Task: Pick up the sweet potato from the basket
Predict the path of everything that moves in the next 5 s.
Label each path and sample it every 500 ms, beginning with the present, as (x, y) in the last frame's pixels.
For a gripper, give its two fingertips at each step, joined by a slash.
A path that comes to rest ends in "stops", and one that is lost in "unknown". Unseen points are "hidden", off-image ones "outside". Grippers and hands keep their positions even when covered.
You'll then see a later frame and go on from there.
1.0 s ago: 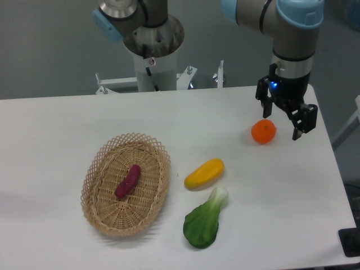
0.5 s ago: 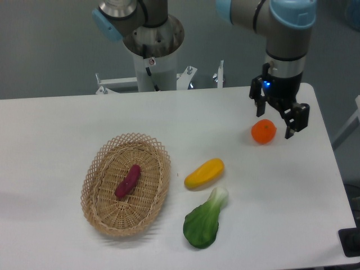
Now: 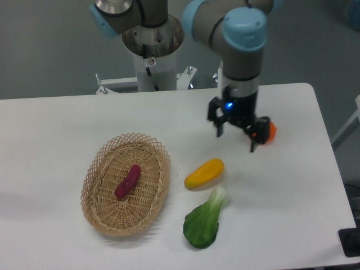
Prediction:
purple sweet potato: (128, 181) (128, 181) (128, 181) (128, 181) (128, 181) (128, 181) (128, 182) (143, 183) (189, 181) (250, 164) (285, 153)
gripper: (252, 148)/(221, 135) (195, 173)/(163, 164) (153, 180)/(126, 166) (140, 186)/(115, 171) (138, 189)/(115, 174) (135, 189)/(118, 178) (133, 187)/(125, 182) (135, 191)/(127, 186) (184, 192)/(174, 188) (259, 165)/(249, 160) (298, 155)/(288, 150)

